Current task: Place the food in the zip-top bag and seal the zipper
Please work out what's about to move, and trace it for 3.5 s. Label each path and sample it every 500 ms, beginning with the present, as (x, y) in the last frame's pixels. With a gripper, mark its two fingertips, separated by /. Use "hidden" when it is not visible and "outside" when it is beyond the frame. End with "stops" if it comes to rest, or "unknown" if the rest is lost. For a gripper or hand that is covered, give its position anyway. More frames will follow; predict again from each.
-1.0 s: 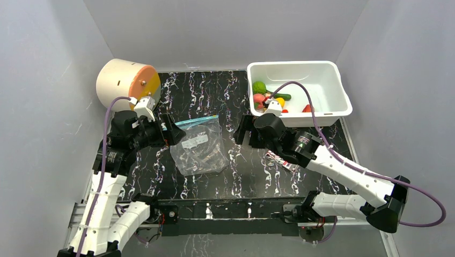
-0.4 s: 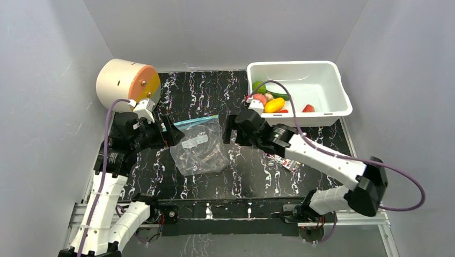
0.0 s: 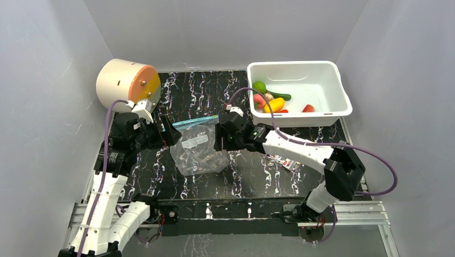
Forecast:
clear zip-top bag with blue zipper: (199, 146) (199, 146) (201, 146) (209, 142) (221, 152) (236, 167) (237, 164) (237, 161)
robot's left gripper: (162, 137)/(180, 134) (162, 140)/(180, 137) (169, 138)/(185, 138) (177, 131)/(191, 138) (177, 128)/(190, 136) (187, 139)/(194, 147) (195, 148)/(198, 165) (196, 151)/(198, 170)
robot's right gripper: (215, 148)/(226, 147) (214, 155)/(223, 152) (221, 149)/(221, 149) (228, 142)/(228, 142) (246, 149)/(246, 149) (259, 145)/(259, 145) (257, 138)/(257, 138) (256, 134)/(256, 134)

